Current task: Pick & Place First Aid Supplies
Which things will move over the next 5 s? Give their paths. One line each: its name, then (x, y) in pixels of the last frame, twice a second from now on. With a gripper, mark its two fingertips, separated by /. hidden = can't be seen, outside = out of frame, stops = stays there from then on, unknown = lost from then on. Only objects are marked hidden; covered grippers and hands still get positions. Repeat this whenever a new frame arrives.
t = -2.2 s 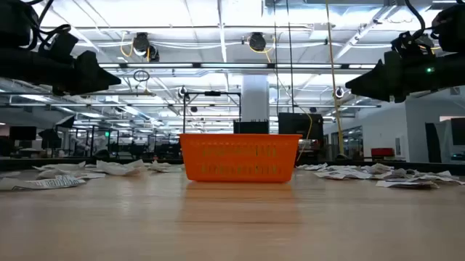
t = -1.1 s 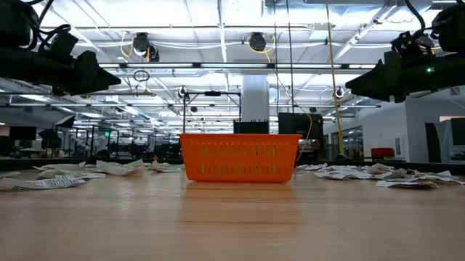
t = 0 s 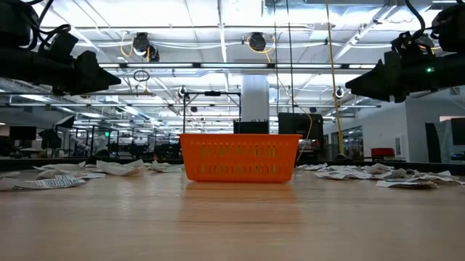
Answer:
robot's right gripper: (348, 90)/(353, 94) (348, 90)/(353, 94) (348, 90)/(353, 94) (348, 90)/(353, 94) (348, 90)/(353, 94) (348, 90)/(354, 94) (348, 78)/(354, 83) (344, 62)/(353, 68) (326, 46)/(340, 57) (314, 30)/(333, 42) (358, 36)/(385, 44)

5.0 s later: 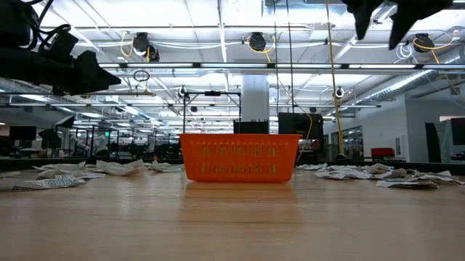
small white first aid packet: (445, 180) (445, 180) (445, 180) (444, 180) (443, 180) (440, 170) (433, 129) (393, 106) (316, 113) (280, 121) hidden
robot's right gripper: (358, 36)/(385, 44) (394, 67)/(418, 68) (407, 133)/(429, 129) (424, 171)/(445, 167) (433, 175)/(445, 174) (441, 166)/(441, 166) (445, 117)/(445, 117) (389, 102)/(389, 103) (317, 115)/(317, 115) (267, 125)/(267, 125) (254, 141)/(254, 141)

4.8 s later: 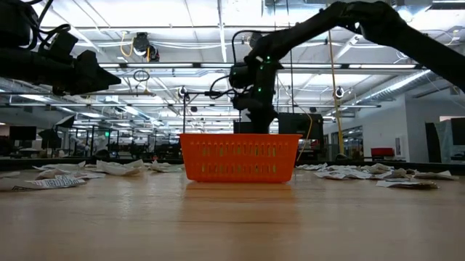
white wrapped bandage: (341, 167) (341, 167) (341, 167) (341, 167) (341, 167) (341, 167) (341, 167) (341, 167) (342, 163) (345, 151) (337, 141)
robot's right gripper: (258, 139)/(258, 139) (253, 141)/(254, 141) (250, 140)/(255, 139) (260, 128)/(268, 127) (276, 135)/(284, 133) (307, 131)/(320, 129) (332, 143)/(344, 140) (336, 159)/(348, 157) (341, 162)/(345, 162) (350, 146)/(350, 146) (336, 134)/(337, 134)

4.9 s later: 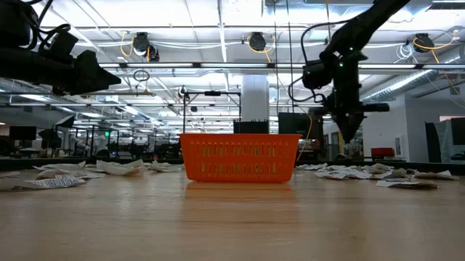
white wrapped bandage: (347, 142) (300, 136) (253, 130) hidden hidden hidden hidden hidden hidden hidden hidden
white wrapped bandage: (349, 169) (349, 169) (349, 169) (349, 169) (349, 169) (349, 169) (349, 169) (349, 169) (349, 169) (349, 166) (349, 153)
robot's right gripper: (345, 137)/(345, 136) (289, 124)/(289, 124) (254, 128)/(254, 128) (248, 141)/(249, 141) (244, 141)/(252, 141) (275, 141)/(278, 140) (280, 131)/(283, 131) (291, 121)/(294, 121) (340, 128)/(340, 128) (346, 154)/(346, 152) (350, 168)/(350, 167)

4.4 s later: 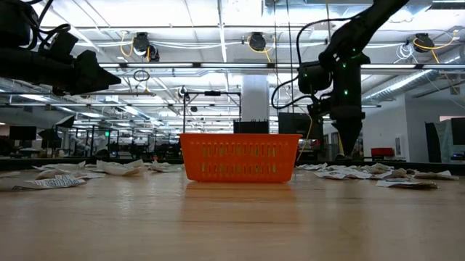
white wrapped bandage: (349, 169) (349, 156) (349, 143) (349, 130) (304, 131) (260, 133) hidden hidden hidden hidden hidden
robot's right gripper: (346, 149)/(346, 147) (350, 168)/(350, 166) (355, 161)/(355, 161) (352, 127)/(352, 127) (309, 126)/(309, 126) (265, 135)/(265, 135) (247, 144)/(247, 144) (245, 145)/(249, 144) (266, 136)/(269, 136) (289, 133)/(293, 133) (331, 126)/(334, 126)

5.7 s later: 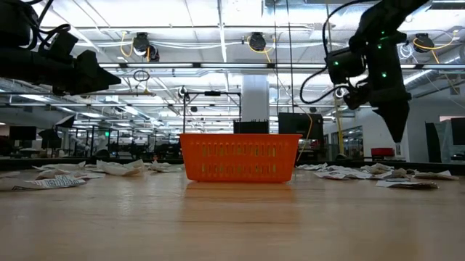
small white first aid packet: (405, 172) (405, 172) (405, 172) (410, 171) (406, 158) (381, 132) (317, 128) hidden hidden hidden hidden
robot's right gripper: (396, 132)/(396, 130) (398, 147)/(398, 144) (402, 162)/(401, 158) (404, 163)/(404, 163) (413, 142)/(413, 142) (385, 119)/(385, 119) (319, 123)/(319, 123) (266, 132)/(266, 132) (240, 130)/(240, 130) (237, 139)/(240, 139) (249, 132)/(255, 132)

